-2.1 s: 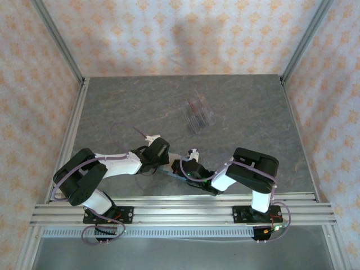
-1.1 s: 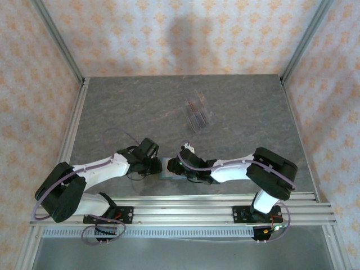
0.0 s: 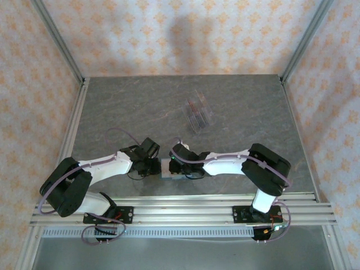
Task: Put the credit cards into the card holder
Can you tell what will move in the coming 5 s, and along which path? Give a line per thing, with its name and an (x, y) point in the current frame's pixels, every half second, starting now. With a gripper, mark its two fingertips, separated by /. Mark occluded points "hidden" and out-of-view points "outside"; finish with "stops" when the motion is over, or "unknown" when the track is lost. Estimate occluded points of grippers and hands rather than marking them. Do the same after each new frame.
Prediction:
robot's right gripper: (172, 167)/(174, 167) (169, 156)/(176, 156) (178, 157)/(184, 156) (178, 159)/(185, 157) (179, 161)/(185, 159) (182, 162)/(188, 159) (183, 162)/(187, 160) (185, 160)/(186, 160) (183, 157)/(183, 157) (174, 162)/(178, 160) (167, 162)/(175, 161)

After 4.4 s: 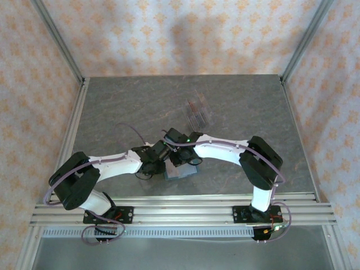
robot's left gripper: (157, 169)/(161, 169) (157, 170)/(161, 169) (157, 170)/(161, 169) (157, 170)/(161, 169) (157, 169)/(160, 167) (146, 172)/(151, 170) (133, 176)/(142, 172) (147, 164)/(164, 159) (156, 165)/(172, 162) stops
robot's right gripper: (176, 161)/(179, 160) (168, 163)/(174, 161) (166, 163)/(175, 163) (166, 162)/(174, 164) (160, 159)/(168, 163) (148, 157)/(157, 159) (157, 139)/(165, 141) (193, 106)/(199, 106) (198, 116)/(204, 115) (200, 117)/(203, 117) (203, 112)/(203, 112)

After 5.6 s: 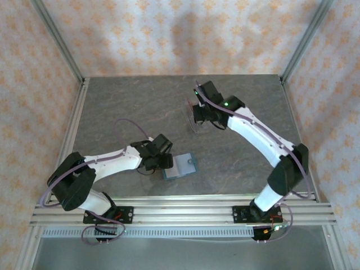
black credit card: hidden hidden hidden (178, 155) (177, 156) (176, 158) (175, 159) (175, 162) (176, 164) stops
robot's right gripper: (201, 112)/(201, 112) (189, 138)/(189, 138) (180, 148)/(180, 148) (181, 154)/(181, 154) (180, 155)/(180, 155) (180, 156)/(180, 156) (178, 157)/(178, 157) (177, 161)/(177, 161) (180, 163)/(180, 163) (180, 165)/(180, 165) (177, 165)/(177, 165)

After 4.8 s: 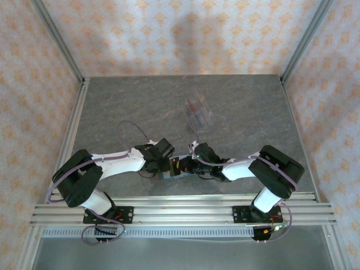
black credit card: (175, 167) (173, 167) (171, 167) (170, 167) (169, 168) stops
robot's left gripper: (157, 167)/(166, 166) (157, 167)/(166, 166) (159, 163)/(163, 163) (157, 164)/(157, 164) stops
robot's right gripper: (178, 165)/(178, 165) (175, 166)/(175, 166) (175, 166)/(175, 166) (174, 166)/(174, 166) (173, 166)/(173, 166) (171, 167)/(171, 167) (169, 167)/(169, 167) (171, 167)/(174, 167) stops

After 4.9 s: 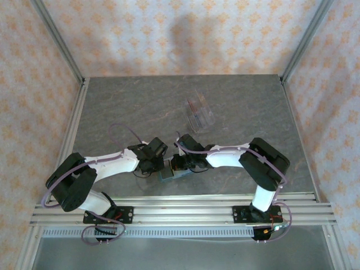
robot's right gripper: (172, 166)/(172, 166) (173, 158)/(177, 157) (177, 158)/(181, 156) (178, 160)/(182, 158) (178, 160)/(178, 160) (179, 160)/(179, 160) (176, 159)/(176, 159) (168, 161)/(168, 161) (164, 163)/(166, 163) (162, 165)/(166, 165) (155, 163)/(159, 163)

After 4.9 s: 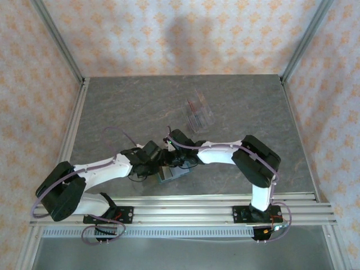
blue credit card: (197, 120) (197, 120) hidden hidden hidden hidden hidden hidden (177, 153) (174, 154) (171, 154)
robot's left gripper: (153, 169)/(153, 169) (144, 169)/(147, 168) (141, 170)/(152, 168) (149, 168)/(159, 167) (150, 168)/(160, 167) (150, 168)/(160, 167) (150, 168)/(160, 166) (151, 169)/(160, 168) (154, 170)/(161, 169) (156, 169)/(161, 169) (157, 169)/(160, 169)
robot's right gripper: (157, 163)/(160, 164) (148, 158)/(152, 158) (172, 123)/(178, 124) (189, 114)/(195, 114) (194, 118)/(198, 117) (195, 121)/(197, 120) (198, 113)/(198, 113) (194, 114)/(194, 114) (181, 150)/(181, 150) (172, 154)/(172, 154) (172, 155)/(172, 155)

